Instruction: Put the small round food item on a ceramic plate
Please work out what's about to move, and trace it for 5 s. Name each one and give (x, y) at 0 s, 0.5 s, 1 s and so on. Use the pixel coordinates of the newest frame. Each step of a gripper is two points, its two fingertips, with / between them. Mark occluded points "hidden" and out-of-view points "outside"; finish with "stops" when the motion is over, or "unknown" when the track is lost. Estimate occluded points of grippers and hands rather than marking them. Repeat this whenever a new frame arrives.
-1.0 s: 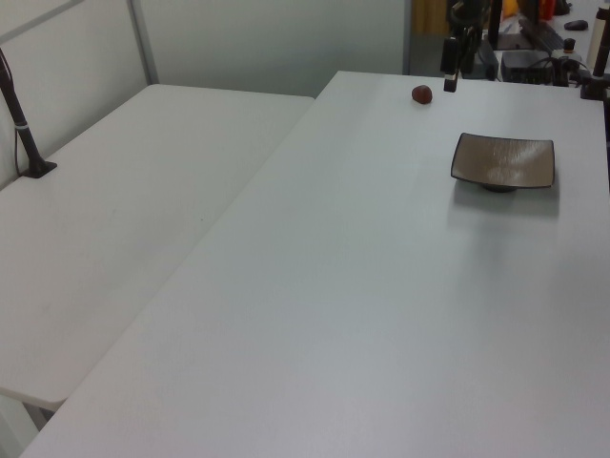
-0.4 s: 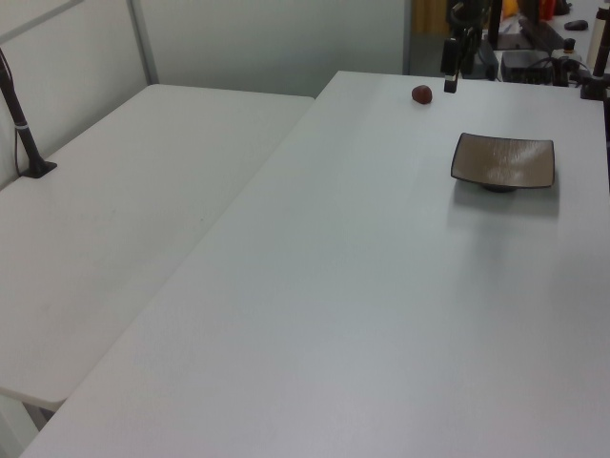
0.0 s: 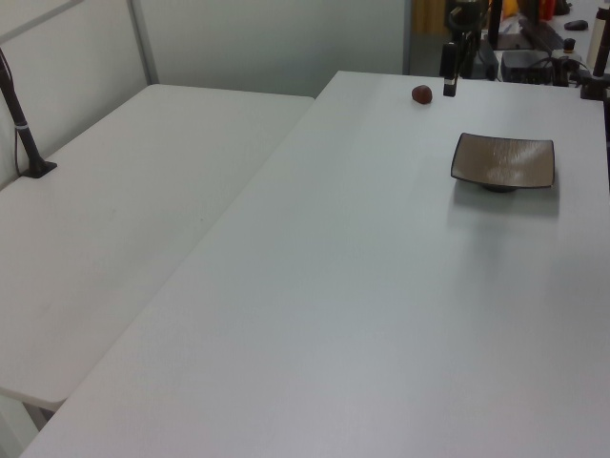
gripper: (465, 78)/(450, 96) (451, 77)/(434, 94) (434, 82)/(412, 97) (427, 83)/(403, 96) (423, 83)/(398, 93) (420, 79)/(395, 88) (434, 75)/(408, 83) (435, 81)/(410, 89) (437, 84)/(412, 92) (440, 88)/(415, 96) (432, 96)/(416, 102)

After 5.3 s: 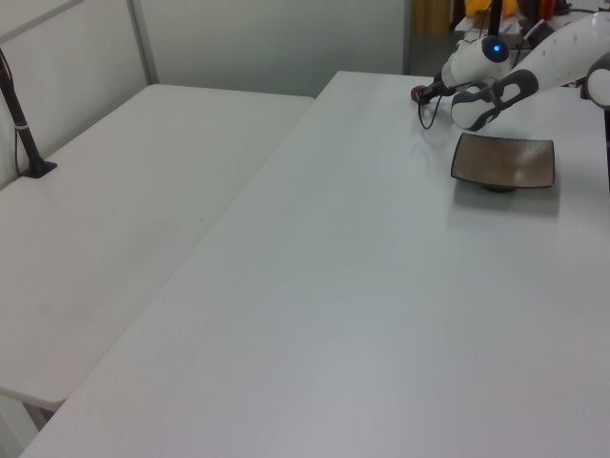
small round dark red fruit: (420, 94) (418, 86) (427, 66) (453, 77) (481, 110) (502, 150) (507, 160) stops
gripper: (427, 98)/(419, 101) (423, 92)/(419, 94) (430, 71)/(425, 73) (463, 67)/(459, 69) (491, 107)/(488, 111) (504, 123)/(497, 135) (505, 112)/(494, 133) (498, 75)/(484, 96) (476, 86)/(462, 104) (469, 90)/(454, 110) (467, 88)/(452, 107)

